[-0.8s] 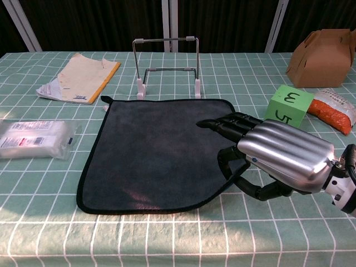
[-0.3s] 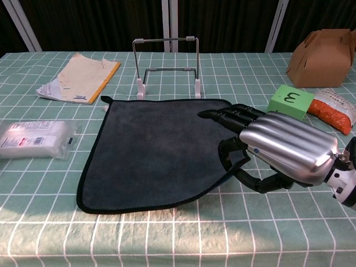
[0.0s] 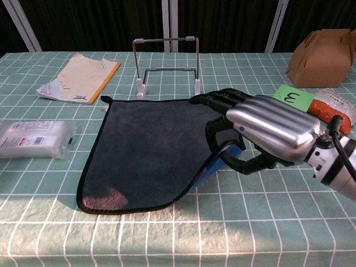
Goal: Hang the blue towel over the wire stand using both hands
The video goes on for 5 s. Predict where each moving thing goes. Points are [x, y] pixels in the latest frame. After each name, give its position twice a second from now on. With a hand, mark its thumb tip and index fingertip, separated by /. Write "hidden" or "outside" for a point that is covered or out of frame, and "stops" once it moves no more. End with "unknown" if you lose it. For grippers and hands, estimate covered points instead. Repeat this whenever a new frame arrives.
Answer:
blue and grey towel: [157, 150] [157, 122] [151, 108] [147, 100] [146, 99] [149, 95] [156, 92] [164, 79] [162, 57] [155, 43] [155, 46]
left robot hand: outside [16, 153]/[44, 83] [59, 152]/[74, 108] [84, 152]/[85, 129] [82, 148]/[69, 136] [72, 125]/[56, 122] [71, 104]/[57, 100] [88, 69]/[76, 63] [98, 19]/[87, 15] outside outside
right robot hand: [220, 153]/[216, 153] [175, 70]/[169, 65] [158, 46]/[154, 42] [151, 31]/[147, 28] [156, 31]/[153, 28] [187, 32]/[183, 29] [228, 40]/[224, 36] [247, 35]/[243, 31] outside outside outside

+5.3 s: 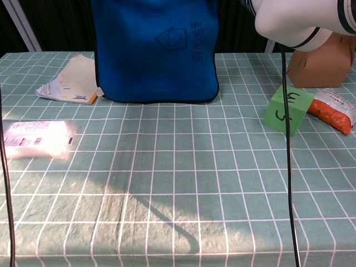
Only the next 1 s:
blue and grey towel: [156, 50] [160, 71] [160, 71]

